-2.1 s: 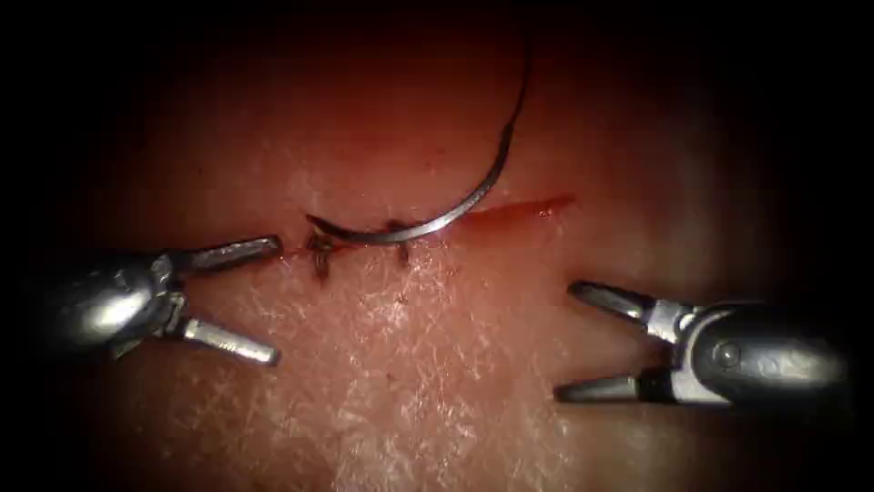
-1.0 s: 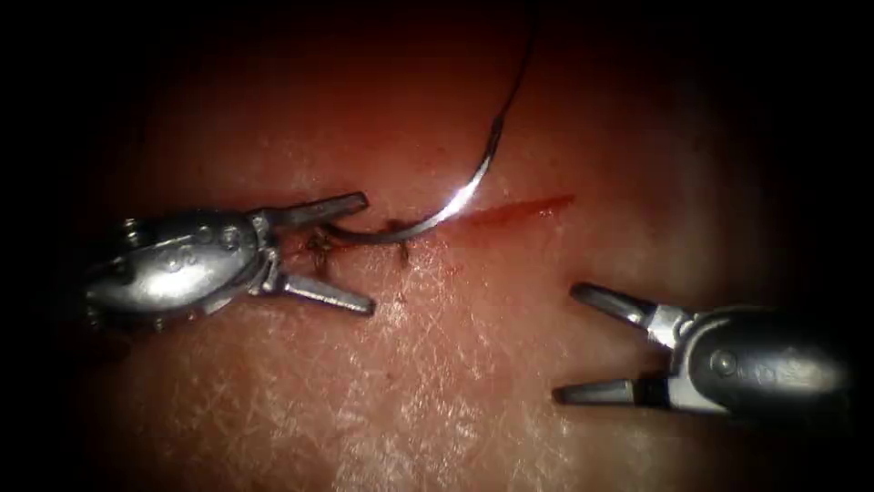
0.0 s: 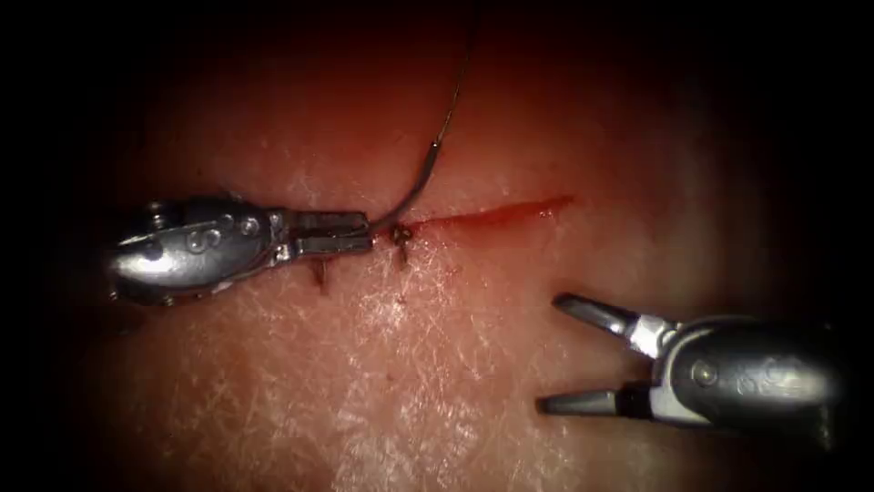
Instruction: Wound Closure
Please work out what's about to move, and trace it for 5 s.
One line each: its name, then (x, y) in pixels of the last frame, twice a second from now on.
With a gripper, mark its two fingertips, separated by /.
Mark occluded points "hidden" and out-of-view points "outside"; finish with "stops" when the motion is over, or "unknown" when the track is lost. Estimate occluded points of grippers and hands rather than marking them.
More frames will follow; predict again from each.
curved suture needle: (384, 215) (380, 217) (377, 219) (393, 220) (408, 222) (408, 230) (383, 249) (357, 268) (346, 301) (344, 305) (357, 254)
left gripper: (367, 221)/(371, 242) (361, 225)/(365, 247) (355, 228)/(358, 251) (357, 235)/(361, 262) (358, 242)/(365, 273) (360, 248)/(368, 288) (363, 252)/(369, 311) (365, 256)/(370, 334) (364, 289)/(364, 321) (366, 292)/(364, 322) (390, 241)/(393, 267)
right gripper: (554, 301)/(537, 405) (543, 247)/(505, 349) (531, 193)/(472, 294) (479, 196)/(439, 270) (426, 200)/(406, 247) (394, 206)/(388, 237) (393, 214)/(390, 250) (392, 222)/(393, 263) (381, 249)/(386, 303) (392, 221)/(392, 347) (451, 173)/(412, 290)

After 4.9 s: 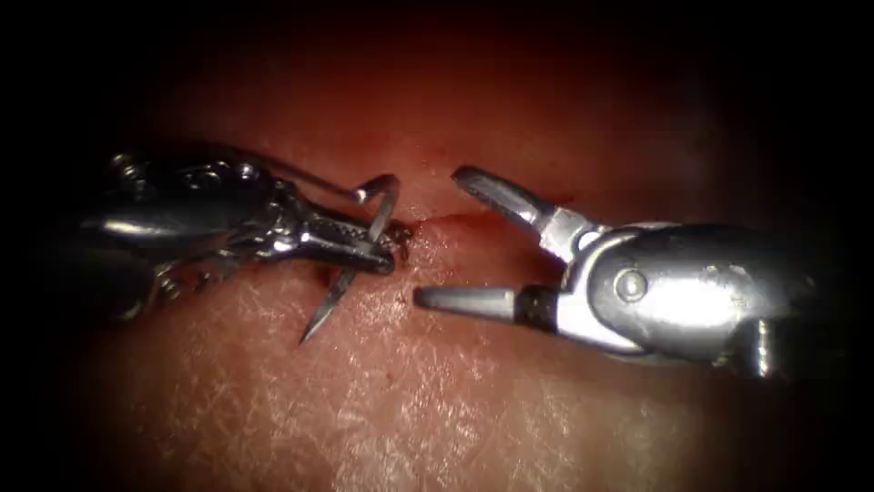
curved suture needle: (355, 253) (364, 259) (373, 265) (382, 271) (511, 175) (549, 122) (508, 138) (488, 152) (482, 164) (472, 185) (459, 210)
left gripper: (388, 241)/(391, 267) (398, 244)/(401, 270) (409, 248)/(412, 273) (419, 251)/(422, 276) (393, 164)/(433, 316) (455, 235)/(494, 351) (505, 261)/(534, 368) (505, 271)/(530, 372) (500, 272)/(521, 366) (498, 273)/(517, 363) (498, 274)/(515, 361)
right gripper: (456, 174)/(415, 297) (432, 169)/(400, 263) (409, 164)/(384, 230) (385, 160)/(369, 197) (508, 70)/(512, 111) (520, 53)/(519, 89) (477, 81)/(474, 118) (456, 96)/(453, 131) (447, 108)/(446, 142) (436, 130)/(435, 161) (422, 157)/(422, 186)

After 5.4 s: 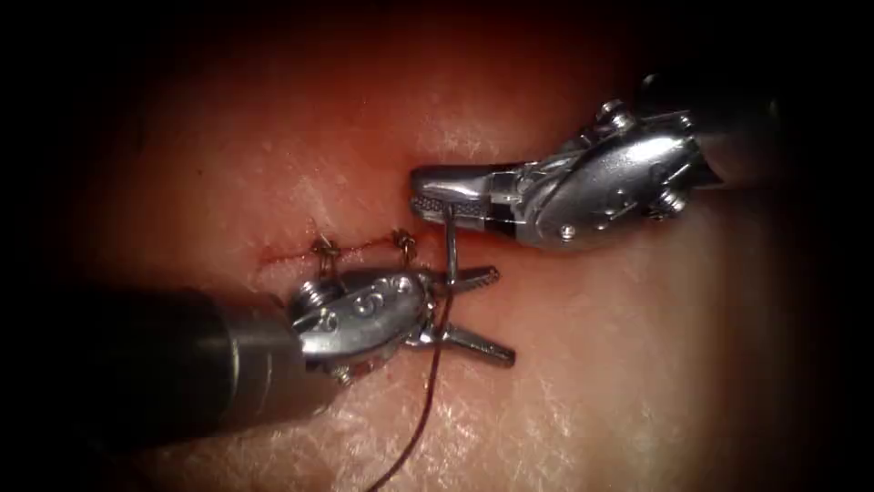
curved suture needle: (449, 231) (461, 249) (467, 258) (465, 250) (463, 245) (463, 238) (462, 248) (460, 258) (470, 260) (493, 245) (496, 237)
left gripper: (497, 275)/(513, 359) (497, 279)/(511, 352) (497, 282)/(509, 347) (497, 285)/(510, 349) (497, 289)/(511, 350) (499, 290)/(511, 353) (500, 294)/(511, 353) (501, 297)/(512, 354) (499, 315)/(510, 363) (495, 321)/(503, 364) (493, 322)/(501, 363)
right gripper: (411, 179)/(411, 206) (426, 201)/(426, 235) (436, 210)/(436, 249) (437, 202)/(433, 244) (430, 198)/(430, 245) (430, 192)/(429, 240) (426, 201)/(427, 249) (423, 210)/(426, 259) (430, 212)/(433, 260) (478, 202)/(477, 242) (500, 207)/(488, 265)

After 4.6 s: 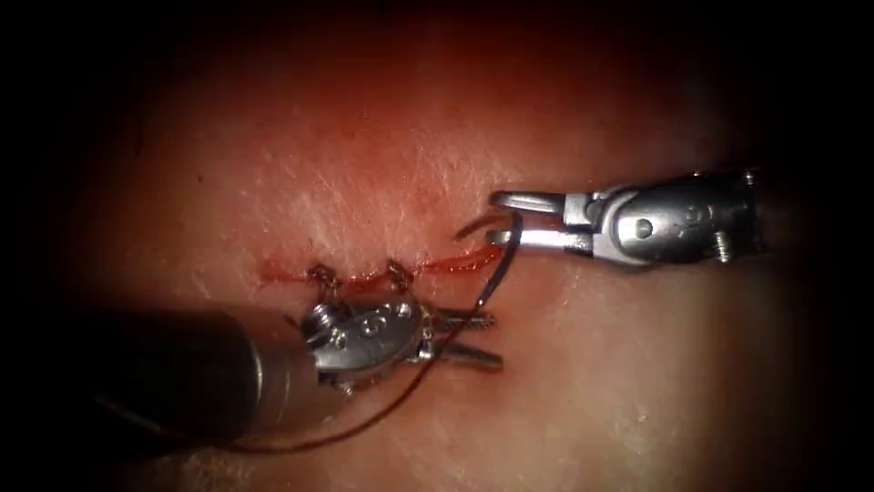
curved suture needle: (498, 242) (495, 235) (492, 229) (492, 219) (489, 213) (488, 212) (487, 211) (480, 210) (469, 210) (457, 209) (451, 205)
right gripper: (490, 200)/(488, 238) (503, 209)/(488, 272) (516, 218)/(489, 307) (493, 220)/(457, 295) (560, 200)/(512, 273) (534, 156)/(486, 230) (512, 136)/(463, 216) (486, 132)/(446, 202) (457, 138)/(433, 189) (429, 144)/(421, 175) (414, 144)/(412, 176)

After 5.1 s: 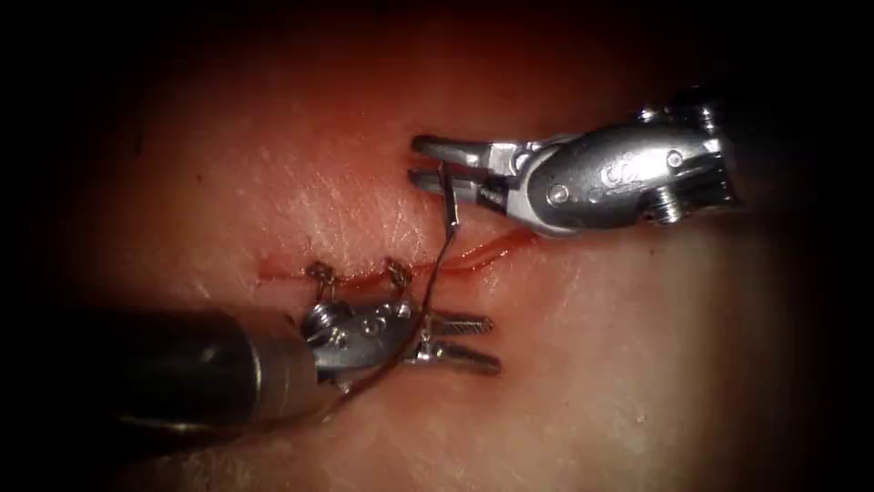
curved suture needle: (449, 204) (440, 210) (440, 210) (438, 230) (450, 219) (453, 217) (449, 218) (450, 230) (450, 219) stops
left gripper: (492, 325)/(500, 366) (492, 327)/(500, 368) (490, 325)/(498, 366) (490, 328)/(497, 368) (488, 326)/(495, 365) (483, 331)/(489, 364) stops
right gripper: (411, 144)/(410, 176) (393, 154)/(393, 190) (396, 150)/(396, 186) (389, 179)/(389, 216) (407, 162)/(407, 198) (412, 155)/(412, 191) (415, 151)/(412, 183) (410, 168)/(409, 200) (425, 161)/(424, 191) (426, 155)/(426, 184) (420, 159)/(421, 187)

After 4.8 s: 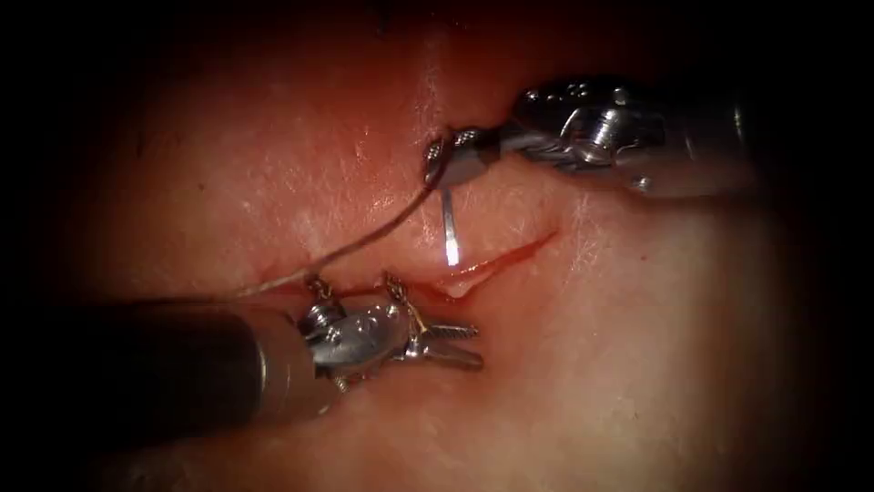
curved suture needle: (448, 212) (449, 230) (445, 223) (448, 223) (450, 223) (447, 221) (438, 214) (434, 216) (442, 209) (441, 213) (463, 282)
right gripper: (426, 152)/(427, 179) (410, 171)/(412, 200) (451, 277)/(453, 294) (481, 243)/(496, 285) (489, 201)/(512, 270) (419, 145)/(433, 228) (393, 131)/(401, 213) (378, 133)/(388, 224) (382, 139)/(384, 176) (388, 133)/(386, 164) (418, 206)/(417, 234)

